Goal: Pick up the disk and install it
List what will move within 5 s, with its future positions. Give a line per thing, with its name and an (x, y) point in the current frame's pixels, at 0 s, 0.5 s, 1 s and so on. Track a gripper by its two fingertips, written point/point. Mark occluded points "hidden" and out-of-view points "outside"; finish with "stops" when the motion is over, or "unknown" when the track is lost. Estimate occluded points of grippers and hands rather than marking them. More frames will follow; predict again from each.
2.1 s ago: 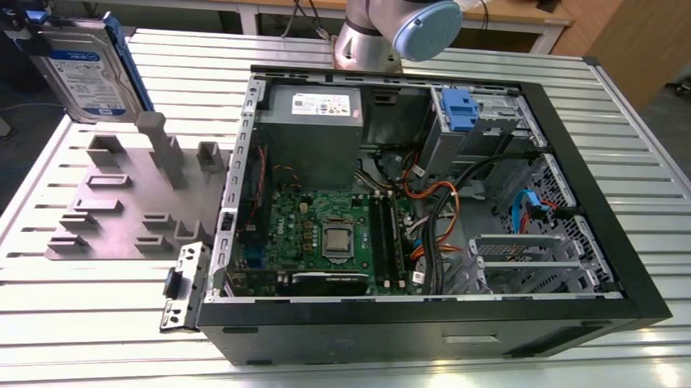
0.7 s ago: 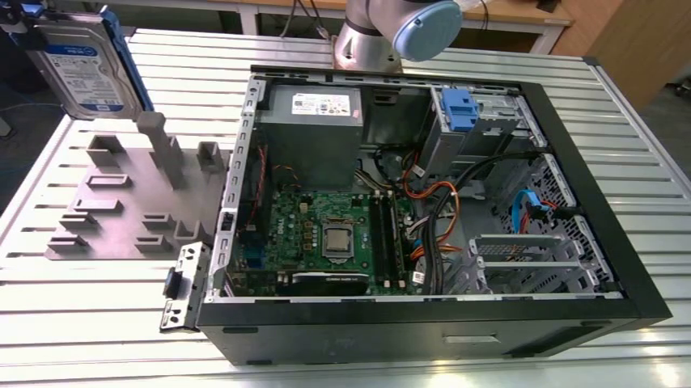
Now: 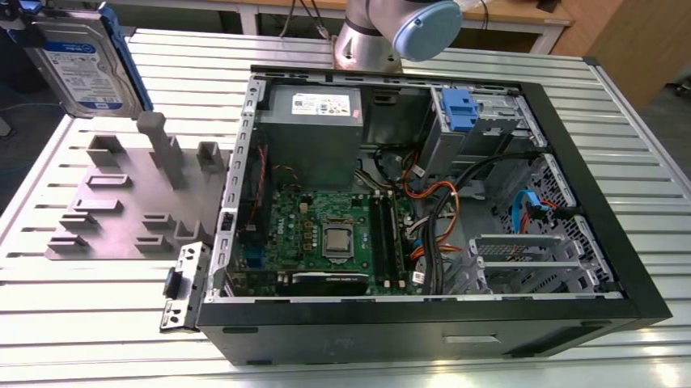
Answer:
hard disk in blue caddy: (84, 65) (84, 64) (83, 63) (82, 60) (81, 57) (79, 53) (77, 50) (74, 47) stops
gripper: (49, 32)/(38, 44) (49, 32)/(38, 44) (48, 31)/(37, 43) (46, 27)/(35, 40) (44, 23)/(32, 35) (41, 18)/(29, 31) (39, 15)/(27, 27) (37, 11)/(25, 23) stops

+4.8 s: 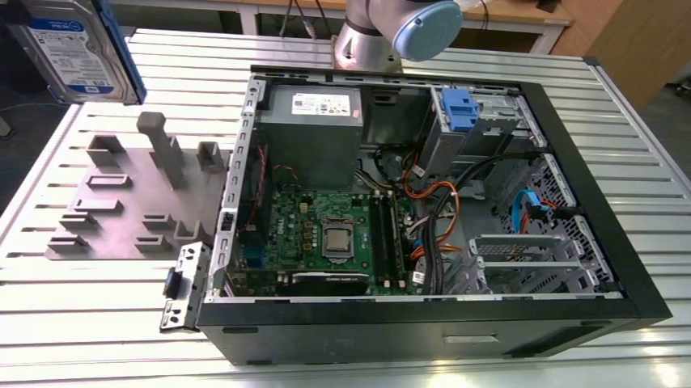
hard disk in blue caddy: (73, 45) (73, 43) (71, 41) (70, 39) (69, 38) (68, 36) (68, 35) stops
gripper: (36, 9)/(24, 22) (34, 7)/(22, 19) (31, 2)/(19, 14) (31, 2)/(19, 13) (30, 0)/(18, 12) outside/(17, 11) outside/(16, 10) outside/(15, 8) stops

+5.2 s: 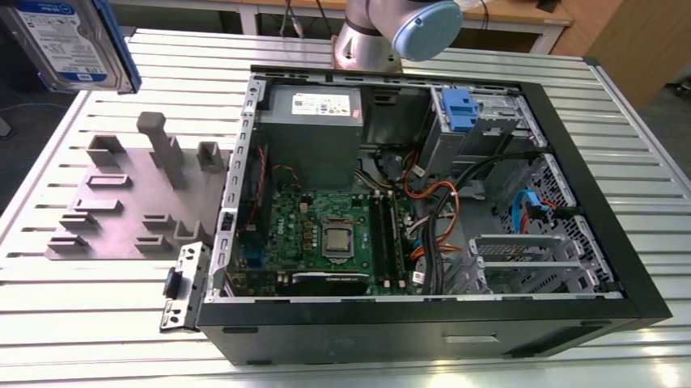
hard disk in blue caddy: (66, 30) (65, 29) (64, 28) (64, 26) (62, 23) (59, 18) (58, 16) (57, 15) stops
gripper: outside/(12, 4) outside/(12, 3) outside/(11, 1) outside outside outside outside outside outside stops

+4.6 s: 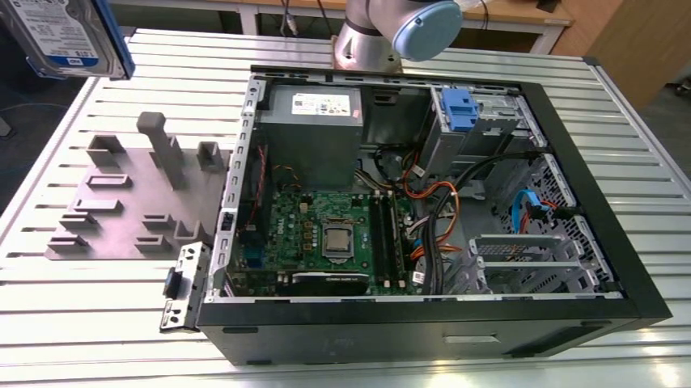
hard disk in blue caddy: (56, 13) (55, 11) (53, 8) (52, 6) (50, 3) (49, 1) (46, 0) stops

